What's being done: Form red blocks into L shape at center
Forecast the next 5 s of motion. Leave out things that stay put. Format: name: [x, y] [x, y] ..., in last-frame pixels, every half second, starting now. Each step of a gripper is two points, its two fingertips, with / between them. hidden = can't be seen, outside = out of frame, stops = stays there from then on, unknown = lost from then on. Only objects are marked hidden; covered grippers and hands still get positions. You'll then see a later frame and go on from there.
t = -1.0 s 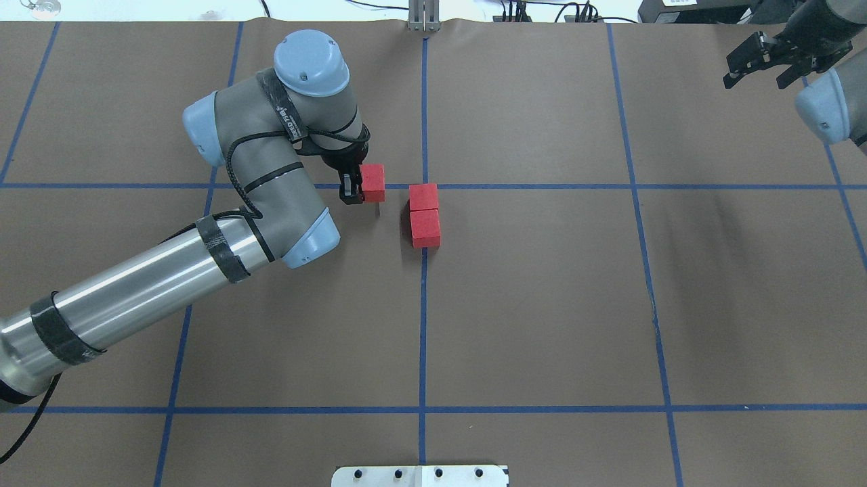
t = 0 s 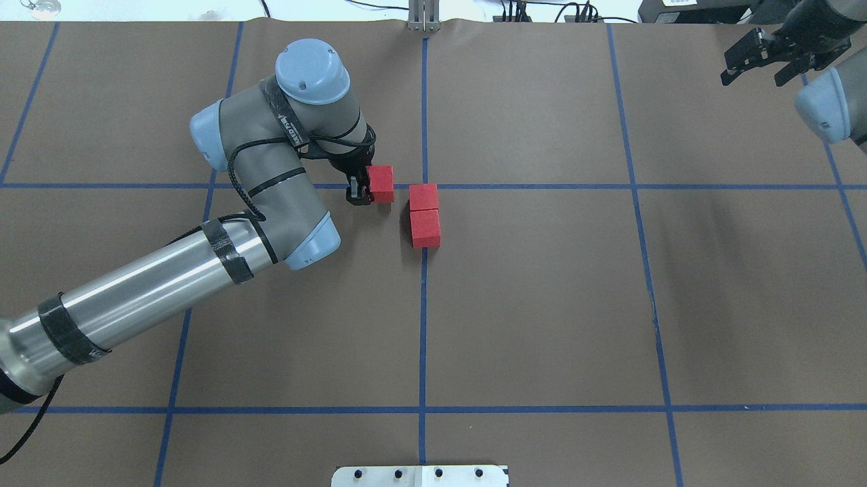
red cube: [379, 184] [381, 188] [384, 193] [389, 203] [392, 206] stops
robot's left gripper: [368, 198]/[369, 173] [369, 202]/[369, 177] [372, 207]/[373, 182] [379, 217]/[378, 192] [381, 220]/[381, 196] [382, 220]/[382, 195] [384, 220]/[384, 195] [387, 221]/[387, 195] [386, 231]/[387, 189] [385, 225]/[386, 183] [341, 176]/[351, 129]

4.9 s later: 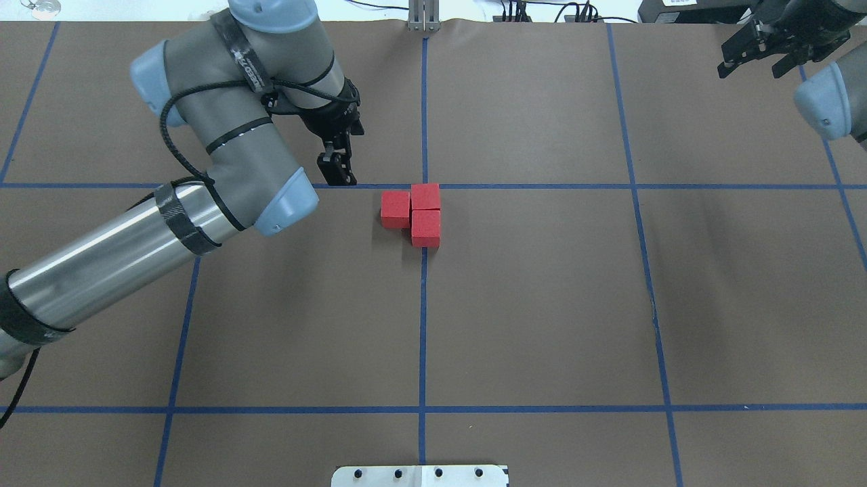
robot's left gripper: [351, 182]/[358, 136] [219, 137]/[254, 94] [23, 120]/[84, 109] outside outside outside outside stops
robot's right gripper: [722, 75]/[772, 74] [745, 67]/[797, 67] [779, 86]/[833, 85] [835, 83]/outside outside outside outside outside outside outside outside

